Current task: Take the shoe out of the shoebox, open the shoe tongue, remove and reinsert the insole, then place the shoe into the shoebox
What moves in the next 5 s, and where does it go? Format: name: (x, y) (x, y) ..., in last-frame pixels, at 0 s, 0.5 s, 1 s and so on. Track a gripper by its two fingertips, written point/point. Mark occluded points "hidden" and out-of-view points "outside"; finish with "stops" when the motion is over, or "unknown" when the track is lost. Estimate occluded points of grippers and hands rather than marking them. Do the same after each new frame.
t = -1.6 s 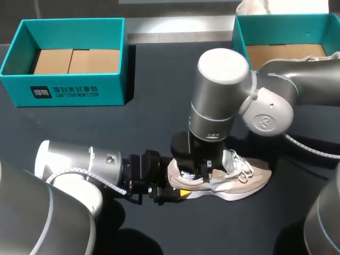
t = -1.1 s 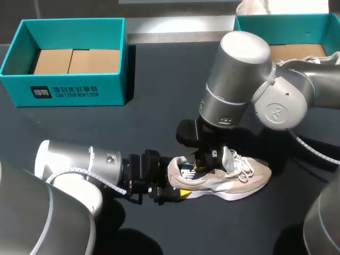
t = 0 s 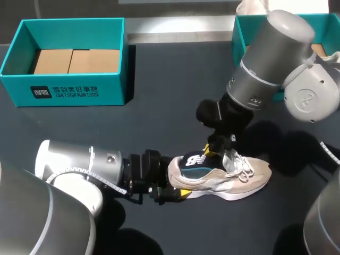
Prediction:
black insole with white logo: (218, 172) (211, 170) (205, 168) (200, 167) (201, 167) (201, 167) (201, 167) (201, 167) (201, 167) (202, 166) (197, 160)
robot's right gripper: (207, 157)/(207, 157) (211, 153)/(211, 153) (196, 158)/(196, 158) (184, 157)/(184, 157) (196, 158)/(191, 147) (194, 154)/(184, 148) (192, 158)/(183, 156) (194, 163)/(184, 163) (190, 166)/(182, 166) (186, 167)/(181, 168) (180, 163)/(180, 163)

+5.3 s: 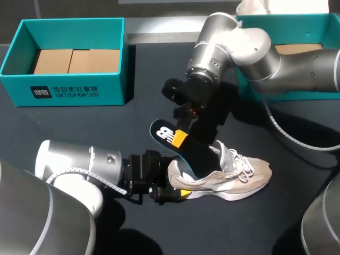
black insole with white logo: (192, 155) (178, 139) (165, 129) (161, 114) (149, 101) (144, 87) (150, 65) (169, 60) (186, 71) (183, 70) (180, 71)
robot's right gripper: (175, 149)/(174, 149) (156, 124)/(155, 125) (143, 111)/(143, 112) (142, 95)/(142, 95) (133, 67)/(133, 68) (135, 64)/(135, 64) (140, 32)/(140, 33) (154, 19)/(154, 20) (170, 26)/(170, 27) (167, 29)/(168, 30) (168, 29)/(168, 30)

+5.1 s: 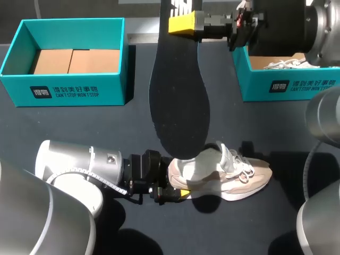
robot's left gripper: (187, 170)/(190, 193) (187, 170)/(190, 193) (186, 169)/(189, 195) (177, 171)/(184, 194) (174, 171)/(186, 193) (171, 171)/(186, 192) (167, 167)/(183, 190) (169, 162)/(185, 185) (174, 150)/(187, 172) (187, 148)/(198, 170) (195, 157)/(205, 173)

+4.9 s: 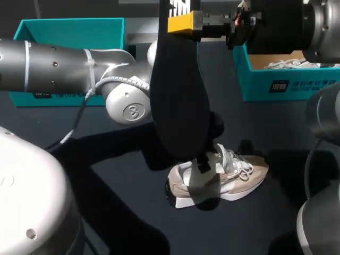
beige and white sneaker: (217, 178) (217, 178) (212, 174) (216, 171) (203, 172) (199, 172) (191, 170) (189, 170) stops
robot's left gripper: (192, 156)/(204, 174) (203, 165)/(205, 168) (200, 163)/(200, 164) (209, 153)/(208, 154) (199, 156)/(198, 157) (202, 154)/(200, 154) (198, 154)/(197, 154) (198, 156)/(196, 155) (198, 159)/(197, 158) (202, 159)/(191, 154) (206, 142)/(183, 137)

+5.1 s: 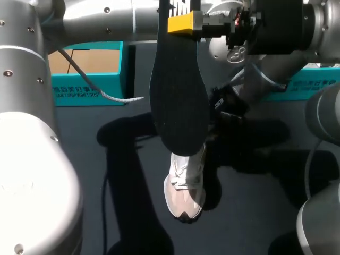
black insole with white logo: (180, 69) (180, 69) (180, 69) (180, 69) (184, 65) (190, 59) (212, 53) (237, 52) (241, 58) stops
robot's left gripper: (204, 138)/(181, 133) (191, 122)/(167, 121) (183, 113)/(159, 116) (177, 99)/(152, 107) (174, 91)/(147, 101) (166, 84)/(141, 98) (155, 66)/(130, 86) (158, 47)/(137, 72) (162, 28)/(149, 56) (163, 27)/(154, 55) (162, 28)/(154, 56)
robot's right gripper: (167, 29)/(167, 30) (167, 29)/(167, 30) (167, 29)/(167, 30) (167, 29)/(167, 30) (167, 29)/(167, 30) (174, 19)/(174, 20) (205, 9)/(205, 10) (230, 18)/(229, 19) (235, 26)/(235, 27) (232, 26)/(232, 27) (237, 23)/(236, 24)

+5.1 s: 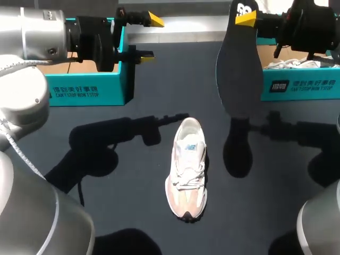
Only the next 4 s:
black insole with white logo: (241, 58) (233, 40) (222, 39) (205, 40) (199, 43) (193, 47) (190, 49) (188, 50) (184, 50)
robot's left gripper: (162, 28)/(154, 56) (162, 28)/(154, 56) (171, 26)/(164, 54) (186, 29)/(178, 54) (191, 34)/(187, 49) (193, 35)/(191, 44) (194, 40)/(194, 42) (188, 43)/(187, 45) (187, 42)/(186, 44)
robot's right gripper: (234, 25)/(234, 26) (223, 11)/(223, 12) (213, 11)/(213, 12) (194, 16)/(193, 17) (182, 18)/(182, 19) (178, 21)/(178, 22) (177, 20)/(177, 25) (213, 5)/(208, 35) (234, 4)/(228, 37)

